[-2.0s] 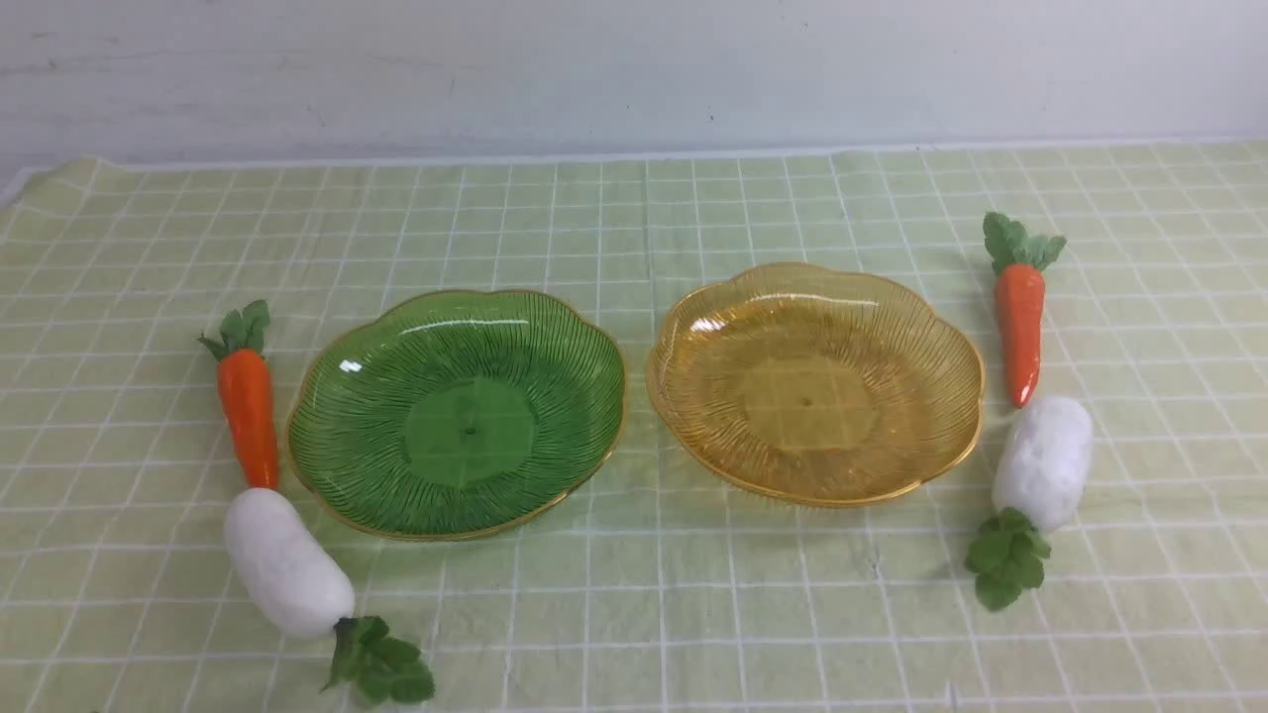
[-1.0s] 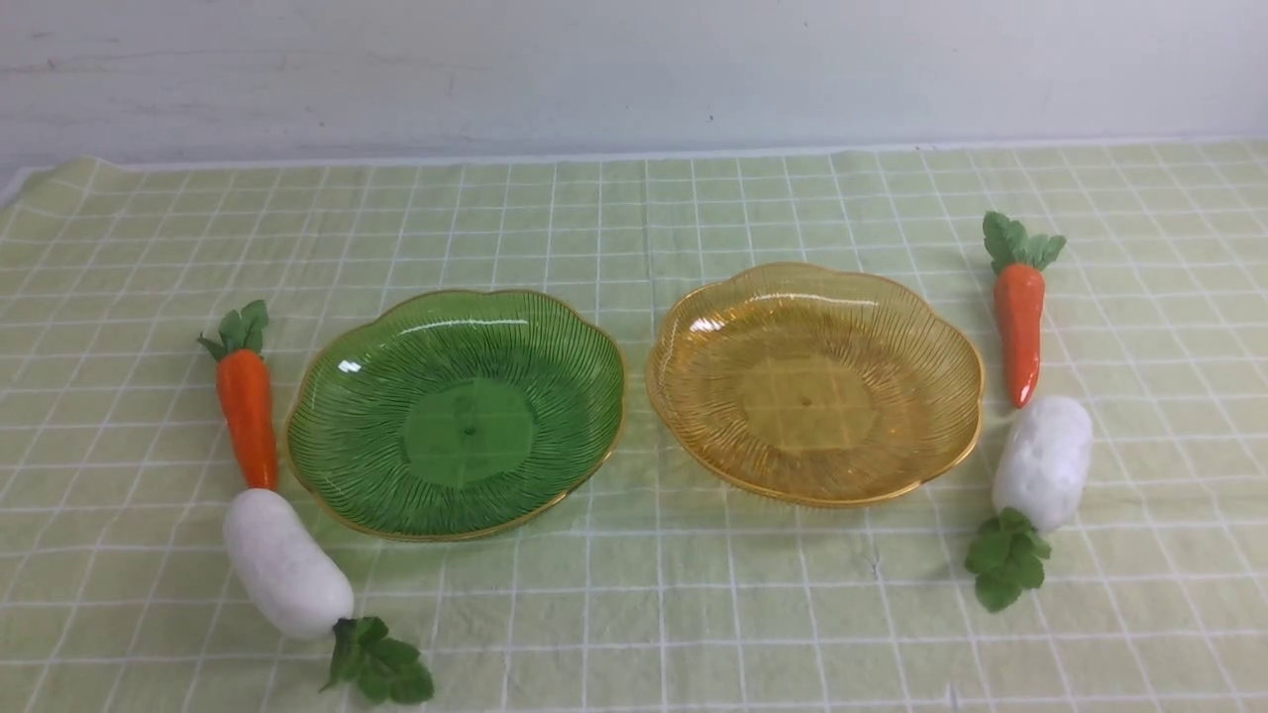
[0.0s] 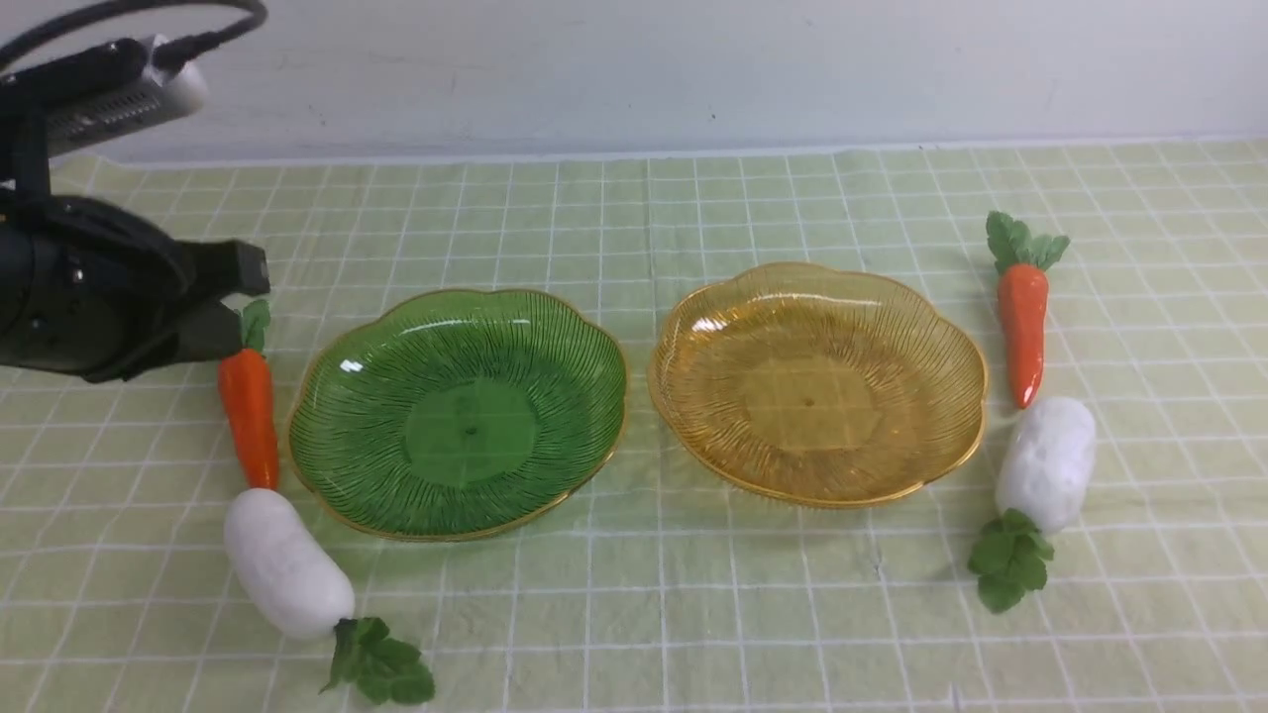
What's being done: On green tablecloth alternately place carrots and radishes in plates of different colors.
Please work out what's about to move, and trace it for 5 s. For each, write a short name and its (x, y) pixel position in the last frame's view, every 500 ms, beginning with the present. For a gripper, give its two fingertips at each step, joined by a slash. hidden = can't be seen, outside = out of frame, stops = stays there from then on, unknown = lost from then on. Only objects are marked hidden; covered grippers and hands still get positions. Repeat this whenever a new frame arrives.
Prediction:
orange carrot with green leaves: (244, 388) (244, 388) (244, 388) (261, 192) (625, 242) (747, 329) (828, 371) (852, 387) stops
orange carrot with green leaves: (1020, 303) (1020, 303) (1020, 303) (1020, 303) (1020, 303) (1020, 303) (1017, 262) (974, 224) (860, 312) (789, 370) (790, 368)
white radish with green leaves: (317, 592) (317, 592) (317, 592) (317, 592) (317, 592) (317, 592) (317, 592) (317, 592) (317, 592) (309, 594) (267, 600)
robot's left gripper: (232, 338)/(232, 338) (176, 280)/(179, 280) (222, 408)/(282, 387) (180, 217)/(220, 208) (676, 226)/(712, 223) (729, 303)/(777, 290) (635, 282)/(650, 284) (278, 220)/(278, 220) (204, 507)/(212, 506) (228, 563)/(337, 535) (240, 615)/(312, 602)
robot's right gripper: outside outside outside outside (1095, 296)/(1107, 297) (1007, 320)/(1072, 325) (1058, 314)/(1089, 317) (871, 300)/(901, 306) (778, 369)/(843, 380) (871, 359)/(933, 346) (921, 351)/(986, 335)

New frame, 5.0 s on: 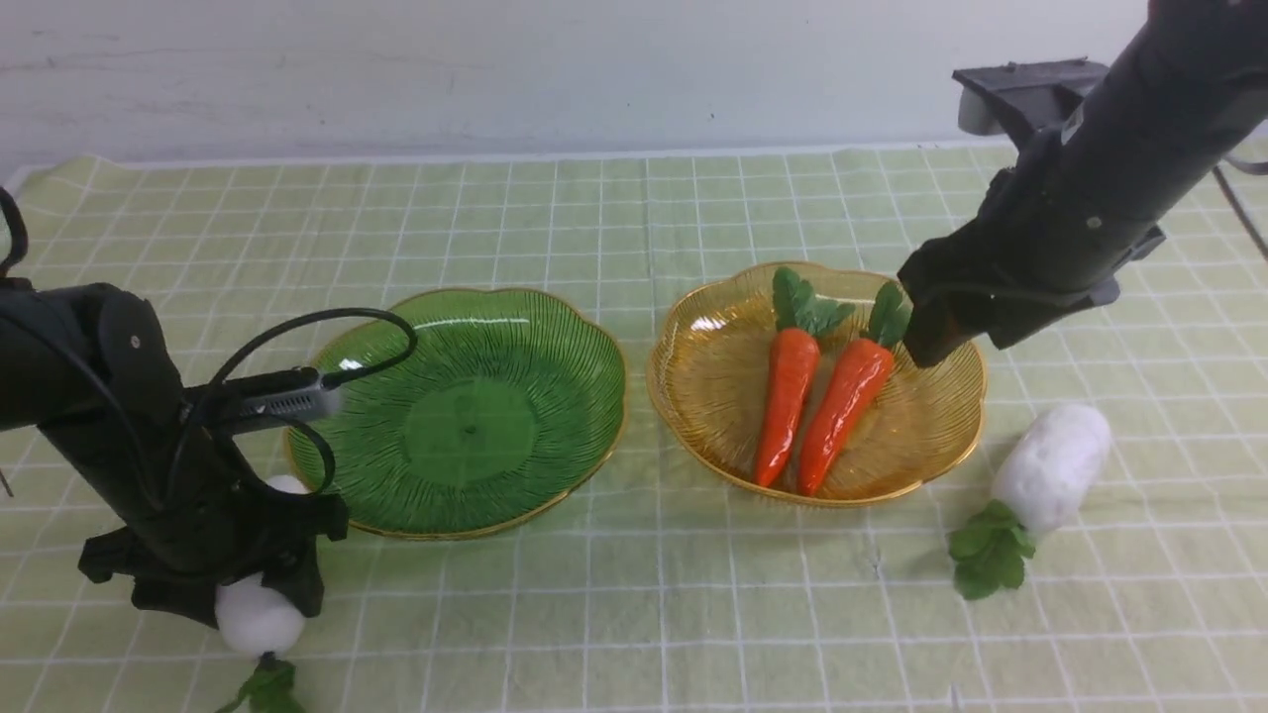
white radish with green leaves: (267, 600) (259, 425) (397, 340) (434, 403) (442, 416) (442, 416) (427, 414) stops
white radish with green leaves: (1032, 495) (1032, 495) (1041, 499) (1063, 507) (957, 352) (620, 379) (522, 400) (498, 413) stops
robot's left gripper: (240, 615)/(312, 602) (188, 355)/(265, 357) (378, 370)/(448, 384) (377, 324)/(454, 334) (232, 222)/(232, 222) (147, 394)/(147, 394) outside outside outside outside (79, 556)/(79, 556)
robot's right gripper: (921, 351)/(986, 335) (1122, 351)/(1203, 350) (1042, 426)/(1134, 452) (1027, 465)/(1110, 491) (876, 231)/(940, 264) (528, 311)/(588, 331) (588, 177)/(642, 192) outside outside outside outside

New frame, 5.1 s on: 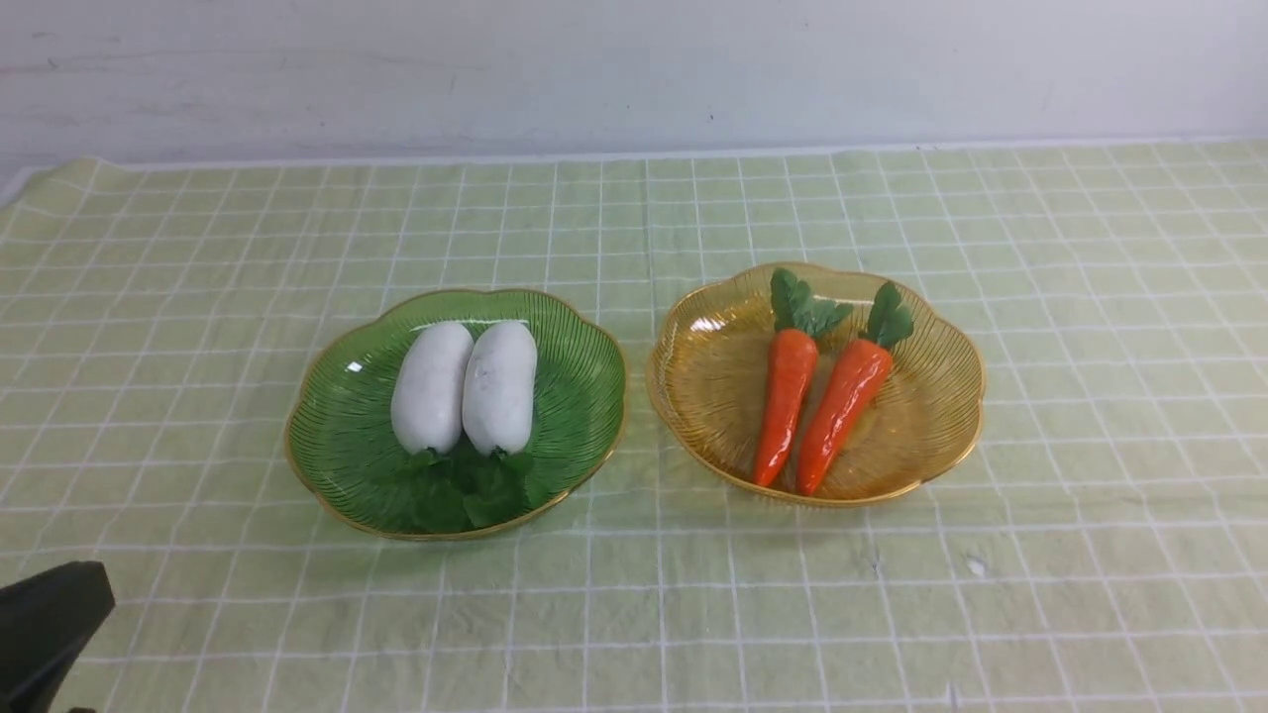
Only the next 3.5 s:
robot's left gripper: (93, 579)/(93, 579) (30, 640)/(30, 640) outside stops

